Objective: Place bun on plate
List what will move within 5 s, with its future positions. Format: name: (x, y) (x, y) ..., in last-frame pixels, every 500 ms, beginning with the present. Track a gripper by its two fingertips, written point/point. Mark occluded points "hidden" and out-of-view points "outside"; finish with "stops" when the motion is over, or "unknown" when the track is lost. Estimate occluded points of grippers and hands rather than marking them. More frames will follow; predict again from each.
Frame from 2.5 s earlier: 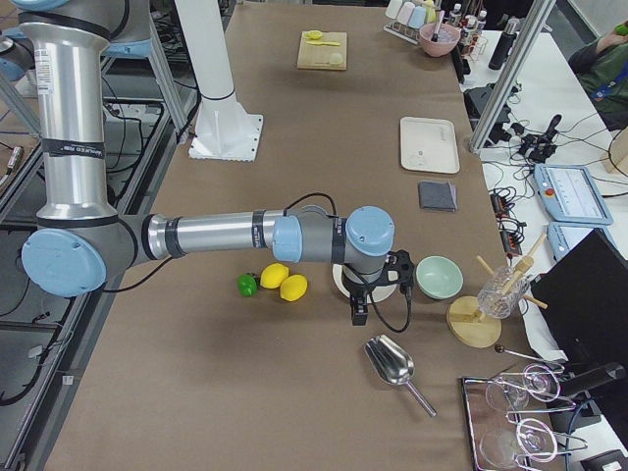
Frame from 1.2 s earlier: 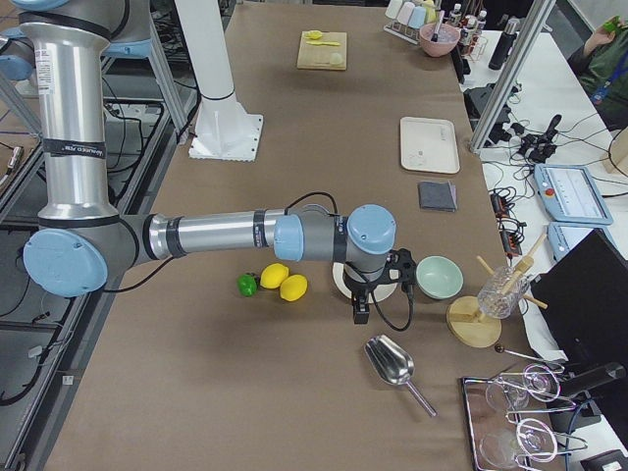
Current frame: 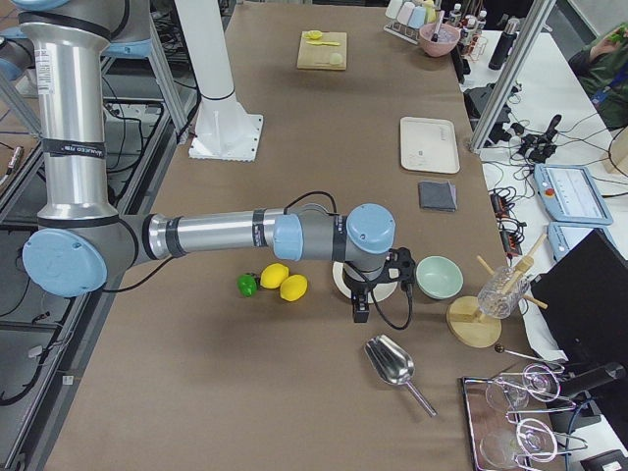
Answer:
robot's right gripper: (355, 280)/(357, 315) (354, 280)/(357, 314) (354, 280)/(356, 315) (355, 279)/(358, 313) (366, 280)/(371, 312) (367, 284)/(373, 314) (364, 290)/(371, 320) (364, 286)/(369, 316) (362, 282)/(366, 310) (356, 286)/(360, 314) (353, 292)/(355, 315)

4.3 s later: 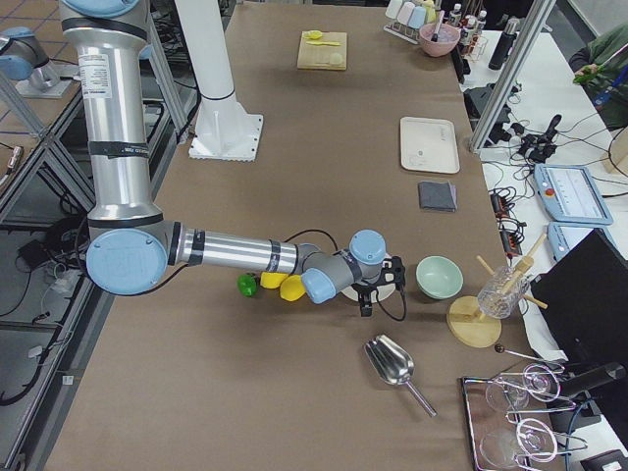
round cream plate: (365, 278) (364, 277) (363, 276) (362, 263) (364, 238) (362, 205) (353, 165) (344, 132) stops
robot's left gripper: outside outside outside outside outside outside outside outside (360, 3)/(358, 8) (352, 23)/(351, 28) (343, 40)/(342, 48)
robot's right gripper: (359, 282)/(363, 310) (354, 288)/(357, 316) (353, 298)/(354, 310) (357, 289)/(357, 291) (366, 258)/(366, 260) (367, 184)/(367, 185) (351, 150)/(351, 151) (337, 148)/(337, 149) (339, 147)/(338, 151) (350, 135)/(346, 154) (364, 134)/(359, 155)

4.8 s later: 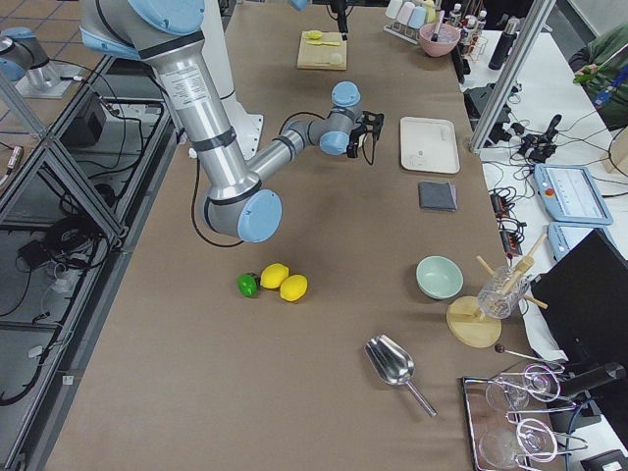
small pale bun: (336, 59) (336, 59) (336, 59) (336, 59) (335, 59) (335, 57) (346, 66) (358, 74) (358, 88) (350, 107) (342, 125)
robot's left gripper: (346, 33)/(345, 40) (342, 47)/(340, 56) (339, 51)/(337, 60) (337, 54)/(335, 62) (336, 57)/(335, 60) (336, 55)/(336, 56) (347, 54)/(347, 55) (366, 64)/(366, 66) (355, 92)/(355, 94) (343, 113)/(343, 115) (340, 130)/(340, 132)
robot's right gripper: (360, 134)/(355, 155) (367, 135)/(362, 156) (369, 136)/(364, 157) (369, 137)/(364, 158) (369, 136)/(364, 158) (369, 136)/(364, 158) (369, 137)/(363, 159) (375, 153)/(370, 176) (383, 175)/(380, 199) stops

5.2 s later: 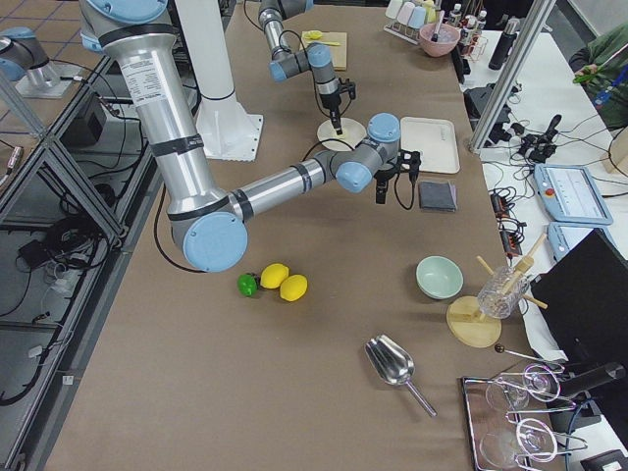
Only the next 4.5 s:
robot's left gripper: (339, 132)/(339, 135) (339, 129)/(338, 137) (360, 99)/(359, 112) (387, 65)/(388, 78) (395, 48)/(396, 62) (394, 16)/(394, 29) outside outside stops
robot's right gripper: (384, 177)/(381, 201) (384, 178)/(381, 201) (381, 187)/(379, 211) (380, 239)/(383, 266) (380, 292)/(385, 325) (376, 296)/(382, 331) (375, 292)/(381, 326) (372, 292)/(377, 327) stops

